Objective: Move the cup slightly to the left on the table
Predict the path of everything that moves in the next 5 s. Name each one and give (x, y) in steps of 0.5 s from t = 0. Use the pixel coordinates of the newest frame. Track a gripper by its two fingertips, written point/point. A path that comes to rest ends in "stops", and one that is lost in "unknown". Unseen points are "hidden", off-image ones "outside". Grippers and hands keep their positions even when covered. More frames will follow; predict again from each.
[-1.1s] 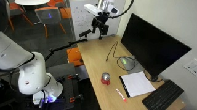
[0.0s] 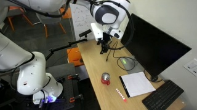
red cup: (106, 79) (106, 79) (106, 79) (106, 79) (106, 79) (106, 79) (106, 78) (107, 78) (107, 75) (104, 67) (104, 66)
gripper: (101, 53)/(98, 45) (102, 65)/(101, 56) (101, 78)/(102, 69) (101, 79)/(103, 70) (103, 82)/(105, 73) (103, 85)/(106, 77) (105, 85)/(106, 81) (107, 83)/(107, 83) (106, 77)/(107, 77) (104, 69)/(104, 68) (103, 68)/(103, 68)

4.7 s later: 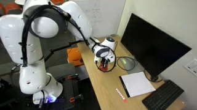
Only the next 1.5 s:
gripper: (104, 68)/(104, 67) (104, 68)/(104, 68) (105, 69)/(105, 66) (105, 69)/(106, 63)

